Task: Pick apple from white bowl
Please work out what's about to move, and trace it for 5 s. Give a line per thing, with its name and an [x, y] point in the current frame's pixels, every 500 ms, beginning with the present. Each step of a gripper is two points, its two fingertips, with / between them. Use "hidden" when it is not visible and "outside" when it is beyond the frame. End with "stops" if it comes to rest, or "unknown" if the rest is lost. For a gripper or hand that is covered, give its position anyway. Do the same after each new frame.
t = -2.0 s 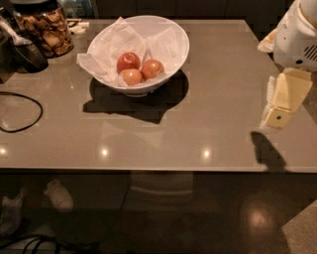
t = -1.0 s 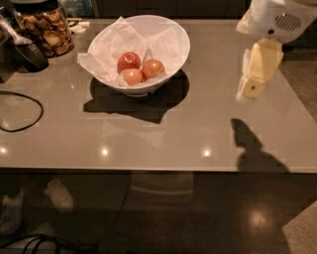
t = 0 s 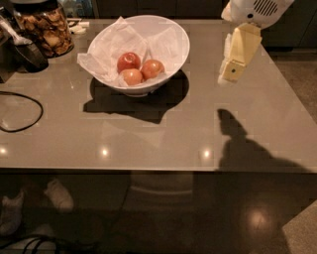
robot gripper: [226, 83]/[222, 18] [211, 75]/[208, 16] [196, 66]/[194, 15] [187, 63]/[185, 15] [178, 61]/[175, 15] [169, 59]/[167, 16] [166, 60]/[165, 21] [163, 63]/[163, 26] [160, 65]/[160, 30] [157, 68]/[157, 35] [157, 72]/[157, 39]

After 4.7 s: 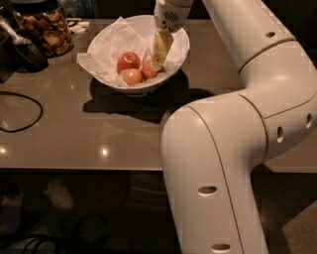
robot gripper: [156, 69]/[157, 36] [157, 73]/[157, 40] [157, 76]/[157, 44] [157, 78]/[157, 47] [157, 79]/[157, 50] [156, 80]/[156, 52] [155, 81]/[155, 54] [153, 81]/[153, 58] [153, 80]/[154, 65] [153, 80]/[154, 66] [155, 77]/[156, 62]

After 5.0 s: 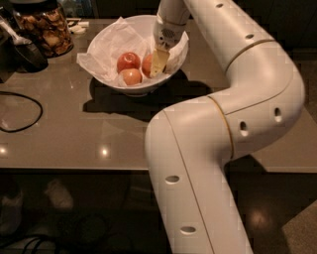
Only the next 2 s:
red-orange apple: [154, 66] [157, 58] [155, 52] [152, 47] [149, 42]
robot gripper: [155, 77]/[156, 62] [158, 71]/[158, 53] [157, 66]/[158, 47] [154, 62]/[155, 42] [151, 59]/[152, 37]

